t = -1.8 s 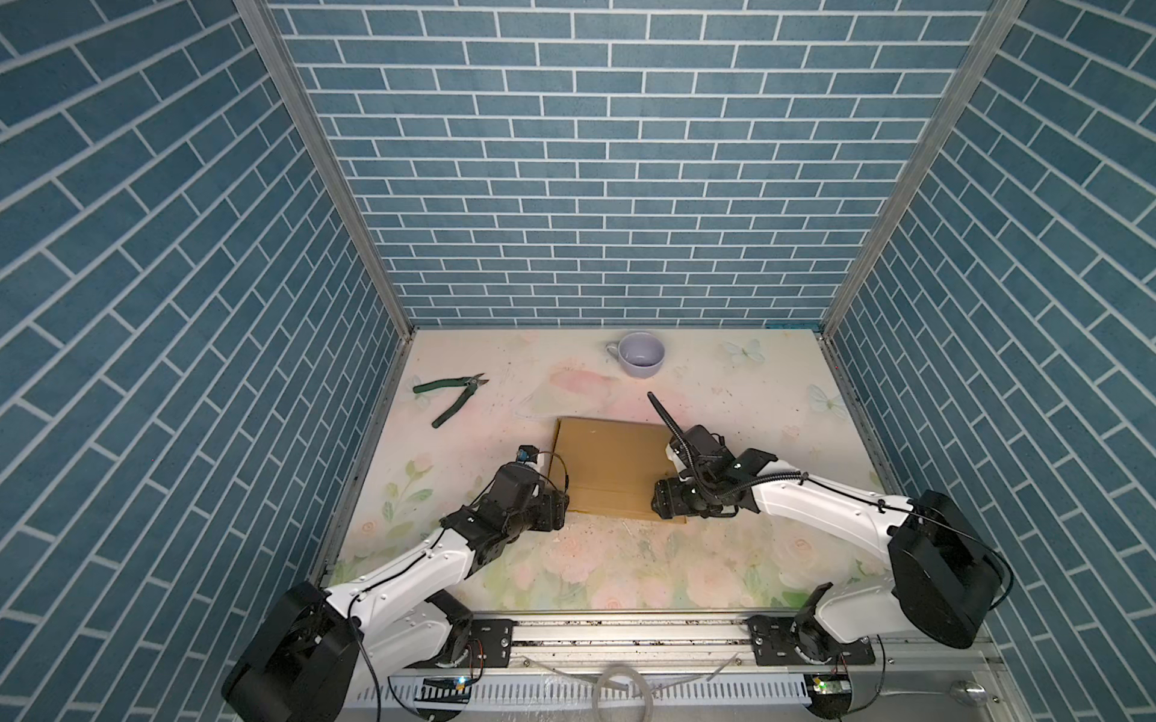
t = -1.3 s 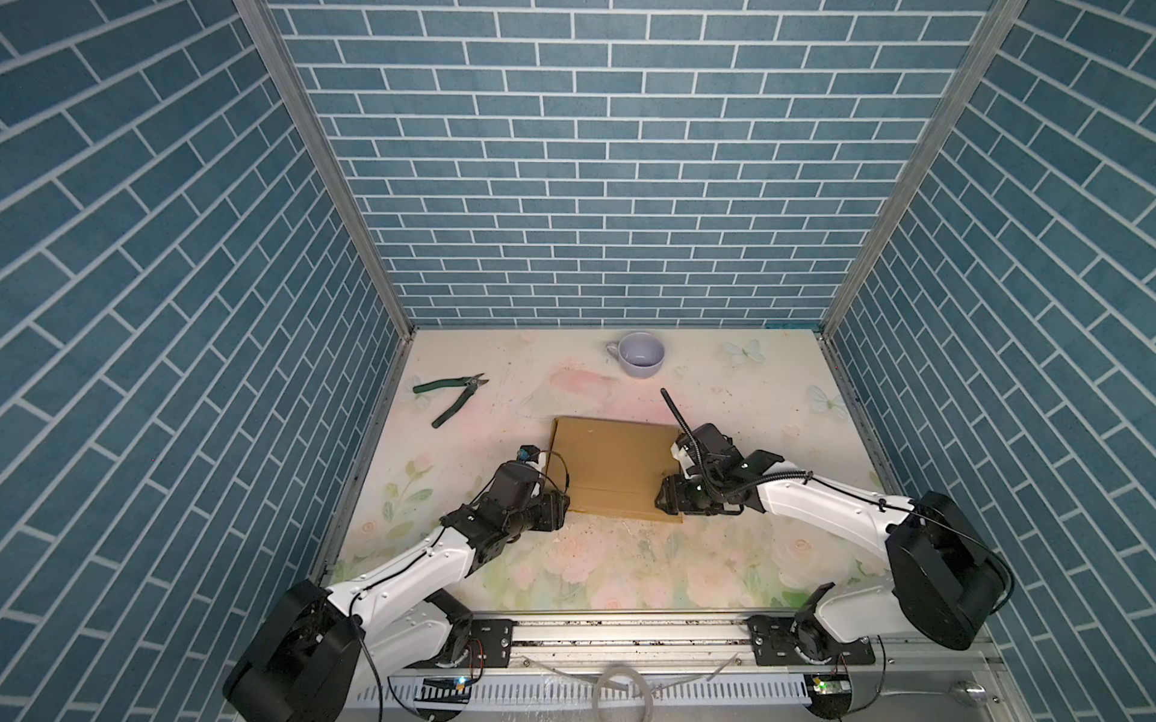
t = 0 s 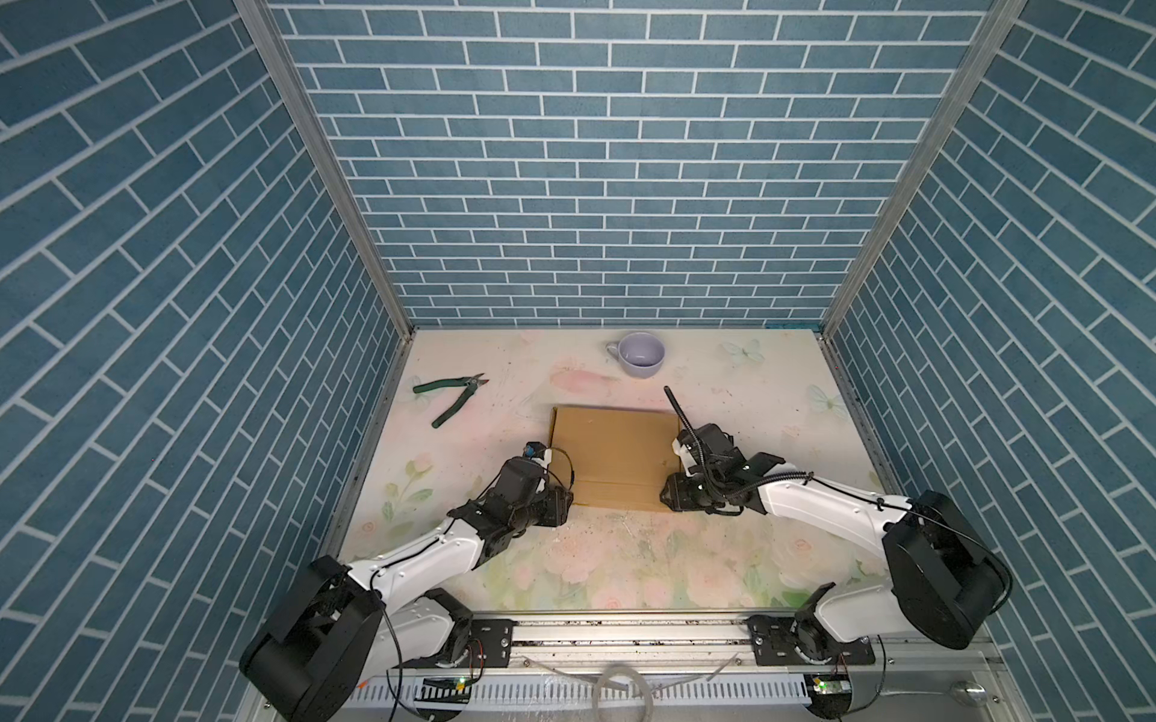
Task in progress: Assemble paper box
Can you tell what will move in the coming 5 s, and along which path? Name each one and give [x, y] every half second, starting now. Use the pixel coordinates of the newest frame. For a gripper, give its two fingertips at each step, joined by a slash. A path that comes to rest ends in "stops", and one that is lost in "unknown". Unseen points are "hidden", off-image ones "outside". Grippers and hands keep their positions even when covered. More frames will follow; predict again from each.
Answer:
robot's left gripper: [549, 496]/[572, 497] [547, 489]/[577, 492] [534, 473]/[566, 474] [538, 470]/[568, 470] [539, 469]/[569, 469] [538, 466]/[568, 466] [519, 458]/[553, 453] [544, 435]/[571, 430] [549, 427]/[561, 422] [547, 422]/[556, 417] [539, 422]/[552, 415]
robot's right gripper: [661, 498]/[679, 498] [663, 494]/[686, 493] [672, 498]/[695, 498] [680, 516]/[702, 511] [684, 512]/[701, 507] [682, 502]/[698, 497] [683, 486]/[711, 487] [673, 450]/[696, 467] [662, 448]/[679, 468] [656, 436]/[668, 459] [663, 413]/[668, 434]

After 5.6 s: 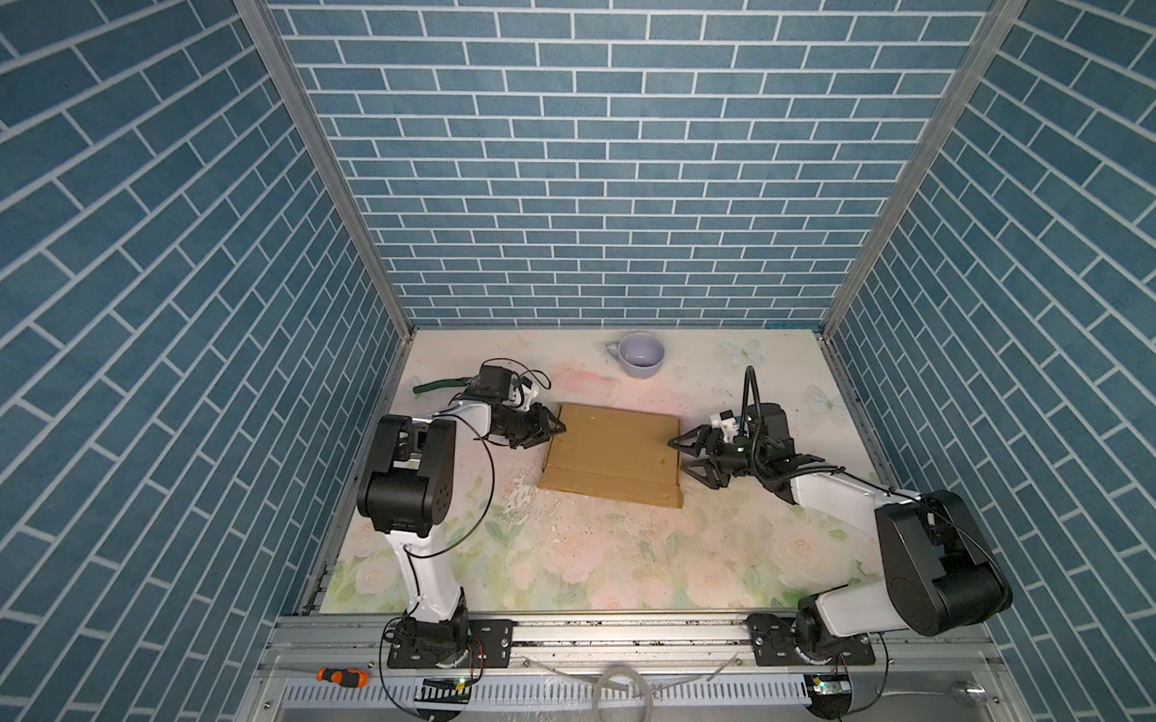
brown cardboard box: [614, 455] [614, 452] [614, 449] [609, 442] [616, 412] [621, 415] [622, 421] [624, 431] [627, 451] stops
robot's left gripper: [553, 436]/[564, 430] [556, 434]/[565, 429] [554, 434]/[562, 430] [544, 433]/[557, 425] [525, 384]/[569, 410] [584, 429]/[589, 481] [599, 417]/[598, 443] [596, 419]/[596, 442] [604, 438]/[603, 461] stops
robot's right gripper: [669, 443]/[680, 466] [673, 460]/[697, 486] [657, 442]/[678, 464] [651, 439]/[658, 455] [665, 409]/[666, 428] [675, 412]/[675, 434] [678, 420]/[678, 444] [693, 409]/[692, 444] [722, 394]/[739, 408] [712, 439]/[730, 439] [701, 437]/[712, 434]

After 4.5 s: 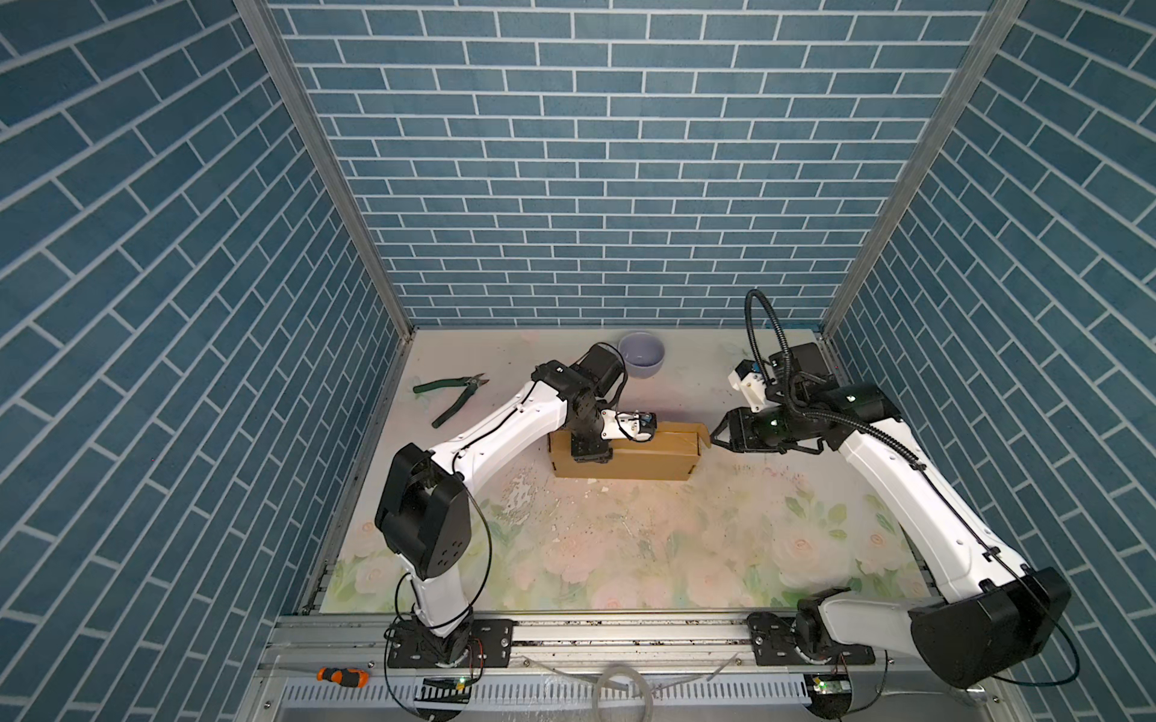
robot's left gripper: [604, 435]/[604, 462] [605, 434]/[605, 460] [605, 433]/[605, 459] [604, 431]/[605, 458] [600, 404]/[607, 446] [539, 385]/[555, 395] [541, 420]/[555, 422] [547, 427]/[555, 428] [546, 426]/[548, 426] stops
robot's right gripper: [712, 439]/[730, 439] [701, 437]/[712, 434] [702, 429]/[702, 429] [698, 428]/[698, 428] stops

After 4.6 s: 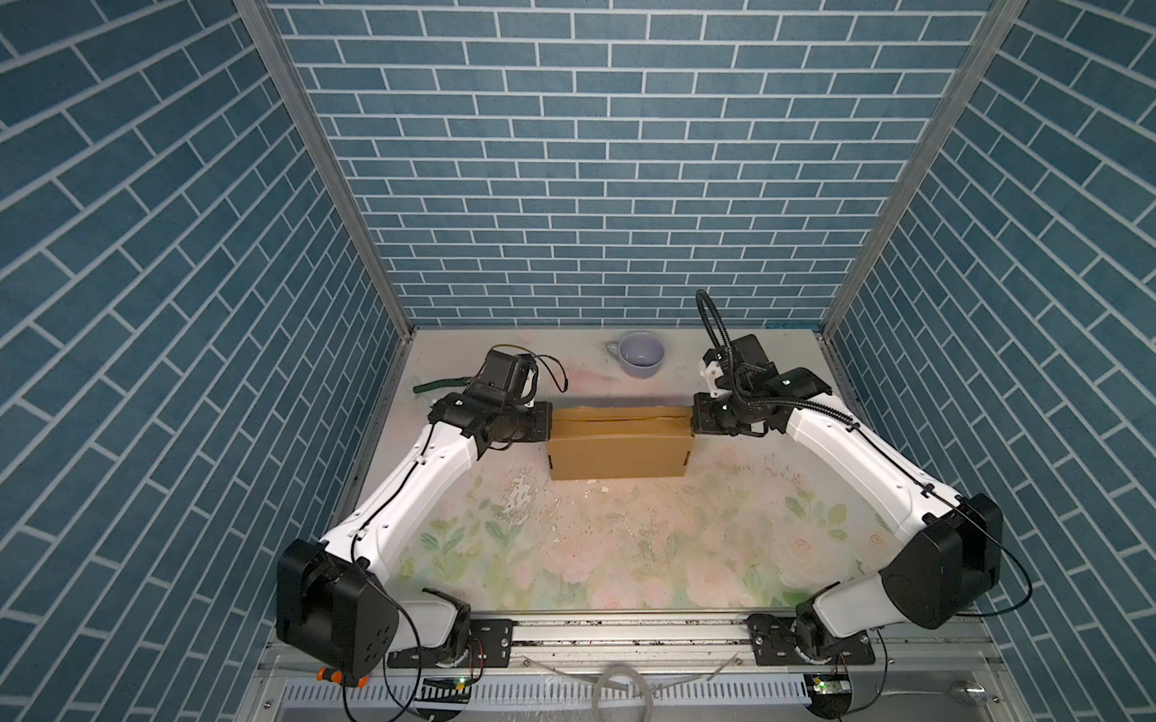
robot's right gripper: [693, 422]/[693, 422] [690, 422]/[691, 422] [688, 421]/[689, 421] [688, 420]/[689, 420] [688, 420]/[688, 421] [687, 422]/[687, 422] [689, 423]/[690, 423] [688, 422]/[689, 422] [679, 430]/[704, 437] [691, 418]/[707, 454] [673, 403]/[681, 442]

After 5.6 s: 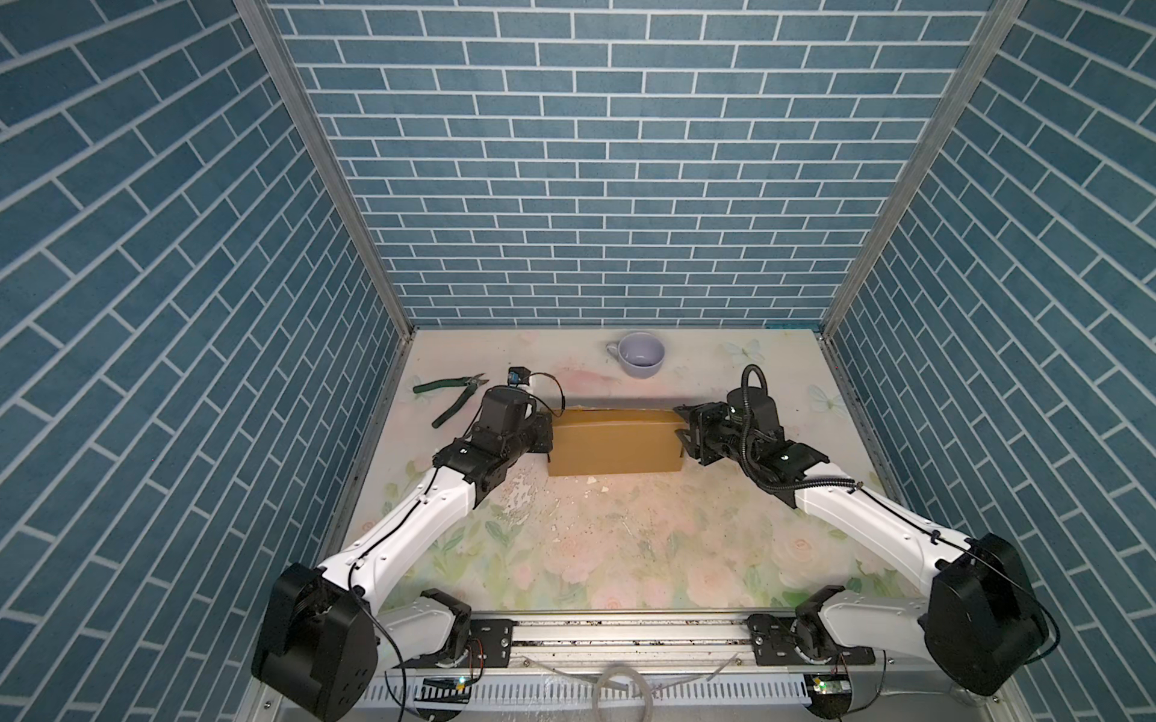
robot's left gripper: [544, 421]/[545, 421] [544, 427]/[557, 429] [540, 447]/[570, 451] [554, 424]/[586, 453] [566, 418]/[586, 455] [568, 426]/[573, 435] [569, 422]/[580, 443] [556, 387]/[581, 425] [570, 408]/[586, 444] [579, 419]/[585, 438] [582, 416]/[588, 436]
robot's right gripper: [677, 409]/[678, 429] [677, 412]/[677, 424] [678, 411]/[677, 421] [678, 412]/[678, 421] [678, 412]/[678, 421] [677, 413]/[677, 421] [678, 414]/[678, 420] [677, 413]/[677, 419] [676, 412]/[676, 417] [683, 408]/[684, 428] [703, 389]/[719, 410]

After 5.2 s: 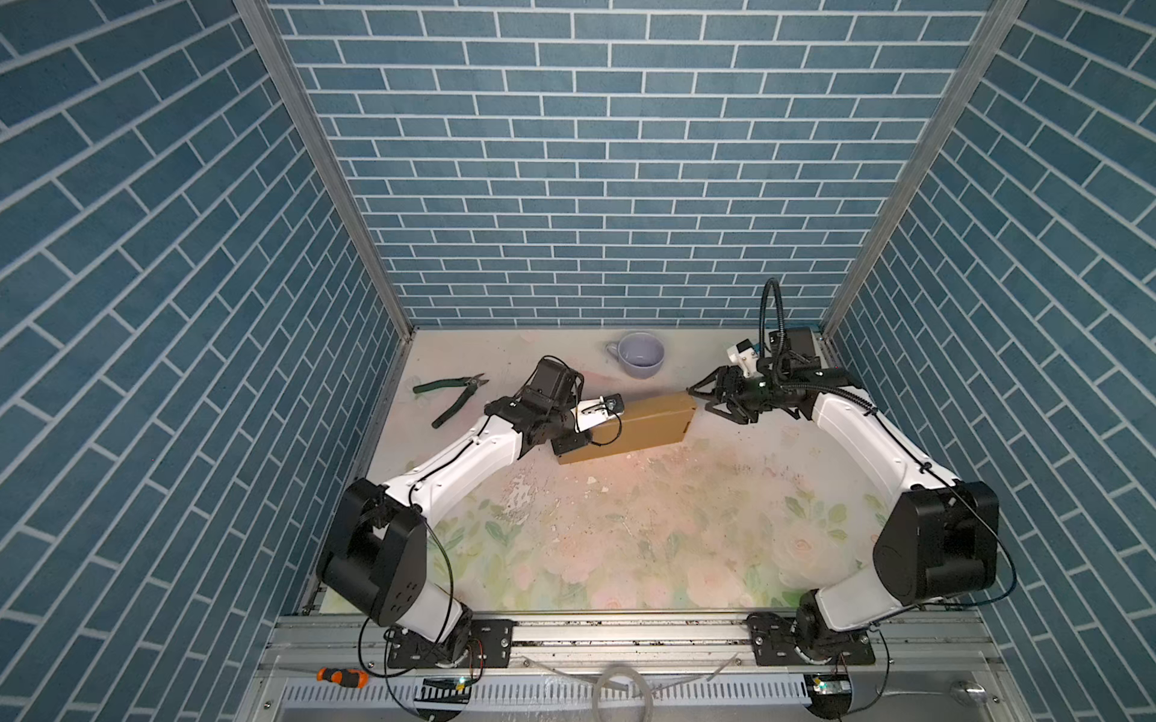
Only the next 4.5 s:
brown cardboard box: [623, 426] [623, 424] [623, 422] [623, 421] [623, 420] [621, 419] [622, 418] [625, 426] [636, 473] [629, 480]
robot's left gripper: [583, 414]/[589, 434] [584, 408]/[592, 437] [564, 378]/[588, 413] [535, 415]/[559, 411] [545, 418]/[560, 412] [552, 415]/[559, 413] [553, 413]/[560, 411] [531, 439]/[555, 434] [527, 443]/[555, 436] [547, 487]/[577, 480]
robot's right gripper: [691, 391]/[706, 405] [683, 407]/[691, 413] [683, 404]/[691, 409] [682, 403]/[688, 408] [681, 401]/[687, 405] [681, 400]/[686, 403] [680, 399]/[686, 404] [691, 424]/[707, 435] [713, 407]/[733, 415] [675, 459]/[697, 468]

